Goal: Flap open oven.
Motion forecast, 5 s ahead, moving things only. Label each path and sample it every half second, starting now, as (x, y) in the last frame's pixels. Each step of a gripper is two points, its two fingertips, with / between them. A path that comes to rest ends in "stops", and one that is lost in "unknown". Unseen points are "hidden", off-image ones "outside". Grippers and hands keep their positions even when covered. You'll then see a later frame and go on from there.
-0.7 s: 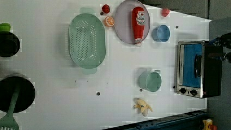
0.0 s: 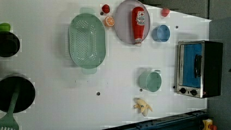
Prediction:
blue oven door with black handle: (191, 66) (191, 66) (191, 66) (191, 66) (191, 66) (191, 66) (191, 66) (190, 65) (184, 65) (176, 65) (172, 65)
robot gripper: outside outside (219, 71)/(219, 73) (212, 66)/(212, 68) (203, 67)/(203, 69) (198, 68)/(198, 70) (197, 67)/(197, 69) (193, 66)/(193, 68) (182, 65)/(182, 67) (170, 65)/(170, 68) (164, 64)/(164, 67)

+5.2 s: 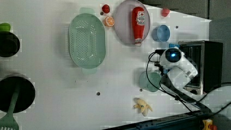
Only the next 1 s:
robot gripper: (165, 63)/(165, 65) (172, 55)/(173, 58) (190, 60)/(191, 63)

